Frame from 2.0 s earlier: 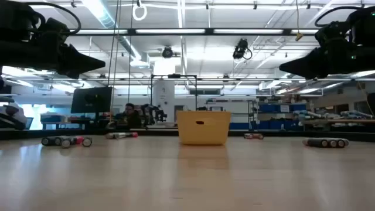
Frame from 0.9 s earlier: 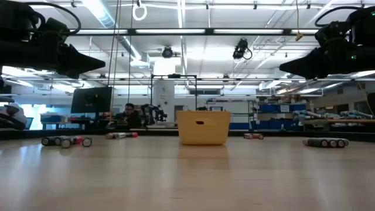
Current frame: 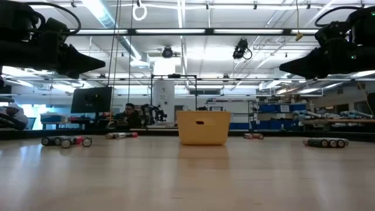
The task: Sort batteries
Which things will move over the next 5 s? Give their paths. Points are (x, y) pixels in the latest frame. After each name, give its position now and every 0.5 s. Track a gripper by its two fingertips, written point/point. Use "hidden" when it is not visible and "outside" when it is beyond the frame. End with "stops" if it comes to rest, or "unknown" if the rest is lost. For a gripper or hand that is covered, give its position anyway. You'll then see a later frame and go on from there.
black battery with red end: (130, 135) (130, 135) (130, 135) (130, 135) (130, 135) (130, 135) (130, 135) (130, 135) (130, 135) (132, 135) (144, 108)
robot's left gripper: (105, 65)/(105, 65) (105, 60)/(105, 59) (102, 31)/(102, 31) (123, 59)/(123, 59) (122, 89)/(123, 89) (117, 110)/(118, 110) (131, 123)/(132, 123) (129, 133)/(131, 134) (128, 135)/(130, 136) (131, 135)/(131, 135) (141, 104)/(142, 104)

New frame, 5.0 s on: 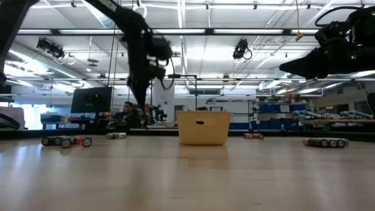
black battery with red end: (144, 108) (114, 50) hidden hidden hidden hidden hidden hidden hidden hidden hidden
robot's left gripper: (141, 104)/(142, 104) (113, 51)/(113, 50) outside outside outside outside outside outside outside outside (114, 97)/(114, 96)

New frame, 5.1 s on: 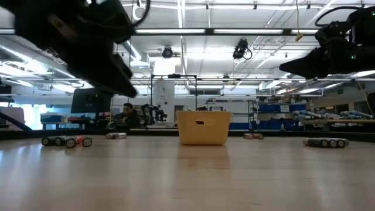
silver and red battery: (258, 137) (258, 137) (258, 137) (258, 137) (258, 137) (262, 137) (268, 137) (274, 130) (223, 96) (204, 104) (204, 121)
robot's left gripper: (138, 94)/(138, 94) (165, 86)/(165, 86) (161, 86)/(161, 86) (161, 86)/(161, 86) (160, 88)/(160, 88) (159, 88)/(159, 88) (159, 88)/(159, 88) (161, 81)/(161, 81) (162, 76)/(162, 76) stops
robot's right gripper: (280, 67)/(279, 67) (280, 45)/(279, 47) (270, 79)/(270, 80) (262, 103)/(265, 104) (261, 125)/(274, 129) (257, 137)/(270, 139) (268, 139)/(274, 139) (275, 129)/(278, 128) (222, 95)/(225, 96) (197, 114)/(199, 114) (202, 123)/(204, 123)

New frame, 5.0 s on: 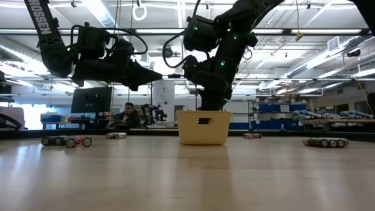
black and copper battery: (315, 143) (315, 143) (315, 143) (315, 143) (315, 143) (315, 143) (315, 143) (315, 143) (315, 143) (316, 143) (315, 122)
robot's left gripper: (162, 76)/(162, 76) (162, 76)/(162, 76) (162, 76)/(162, 76) (162, 76)/(162, 76) (162, 77)/(162, 76) (162, 77)/(162, 77) (162, 81)/(162, 81) (161, 84)/(161, 84) stops
robot's right gripper: (202, 123)/(204, 123) (204, 130)/(205, 130) (204, 136)/(205, 136) (202, 137)/(203, 137) (205, 94)/(207, 95) (253, 90)/(254, 92) (328, 120)/(313, 119) (327, 138)/(301, 132) (328, 146)/(301, 140) (328, 148)/(307, 144) (304, 132)/(287, 131)

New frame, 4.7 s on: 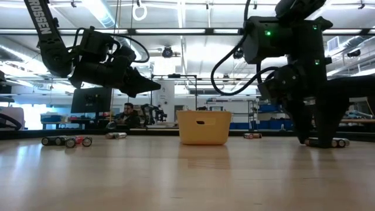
black and copper battery: (316, 143) (313, 109) hidden hidden hidden hidden hidden hidden hidden hidden hidden
robot's left gripper: (161, 87)/(161, 87) (161, 87)/(161, 87) (160, 88)/(160, 88) (160, 90)/(160, 90) (160, 92)/(160, 92) (160, 92)/(159, 92) (160, 92)/(160, 92) (159, 86)/(159, 86) (150, 70)/(150, 70) (119, 85)/(119, 85) (92, 125)/(90, 125)
robot's right gripper: (324, 146)/(306, 142) (301, 111)/(285, 113) outside outside outside outside outside (316, 83)/(316, 83) (228, 93)/(228, 93) (225, 90)/(225, 90) (223, 87)/(223, 87)

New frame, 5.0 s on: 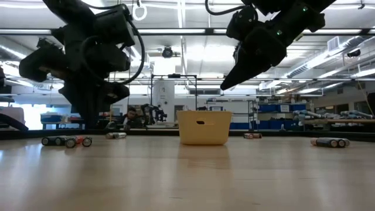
dark battery with silver cap: (87, 141) (87, 141) (104, 141) (132, 128) (192, 86) (203, 110) hidden hidden hidden hidden hidden
robot's left gripper: (92, 125)/(90, 125) (99, 136)/(85, 136) (101, 145)/(87, 147) (131, 135)/(128, 136) (198, 82)/(198, 82) (203, 126)/(203, 126) (201, 134)/(201, 135) (208, 120)/(208, 120) (220, 86)/(220, 86) (186, 64)/(186, 64) (178, 69)/(178, 69)
robot's right gripper: (223, 87)/(223, 87) (223, 85)/(223, 85) (223, 84)/(223, 84) (227, 80)/(227, 80) (249, 51)/(249, 51) (254, 58)/(254, 58) (258, 65)/(258, 65) (261, 74)/(262, 74) (260, 104)/(261, 105) (253, 121)/(255, 120) (251, 131)/(254, 130)

